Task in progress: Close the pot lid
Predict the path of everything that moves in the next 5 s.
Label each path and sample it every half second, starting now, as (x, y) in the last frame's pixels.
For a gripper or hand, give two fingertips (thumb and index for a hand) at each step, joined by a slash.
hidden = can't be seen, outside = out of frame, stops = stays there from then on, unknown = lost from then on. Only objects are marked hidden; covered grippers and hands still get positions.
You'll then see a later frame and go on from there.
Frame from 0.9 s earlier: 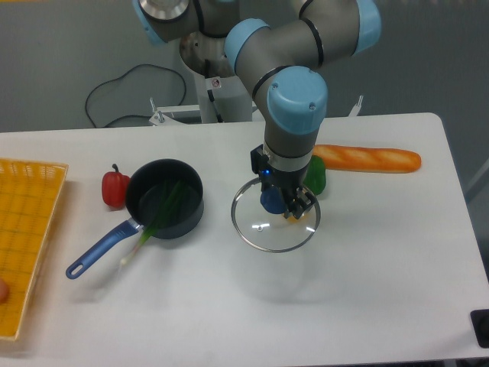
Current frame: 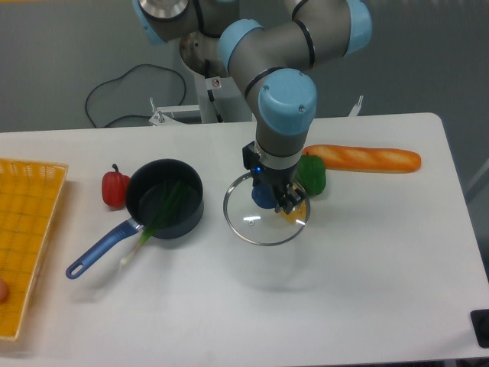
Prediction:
glass lid with blue knob: (267, 208) (241, 208) (214, 205) (188, 198) (163, 190) (160, 186) (159, 186) (160, 189) stops
gripper: (275, 204)/(260, 188) (258, 204)/(243, 189) (218, 204)/(204, 188) (179, 201)/(165, 186) (167, 186)/(155, 171) (167, 182)/(155, 168) (166, 183)/(154, 168) (168, 183)/(157, 169) (165, 190)/(153, 177) stops

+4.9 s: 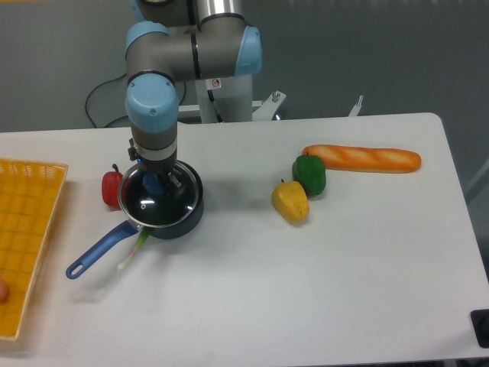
green onion: (153, 223) (153, 222) (153, 220) (153, 223) (154, 223) (153, 226) (150, 231) (150, 232) (150, 232) (150, 232) (138, 247)
human hand: outside outside outside outside outside outside outside outside outside (145, 325)/(148, 303) (119, 274)/(121, 253)
gripper: (165, 190)/(153, 176) (167, 190)/(155, 176) (166, 187)/(155, 173) (168, 188)/(156, 174) (170, 190)/(157, 175) (169, 189)/(157, 173) (175, 195)/(154, 168) (179, 195)/(154, 165) (214, 202)/(187, 171) (274, 182)/(249, 150) (312, 160)/(289, 126)

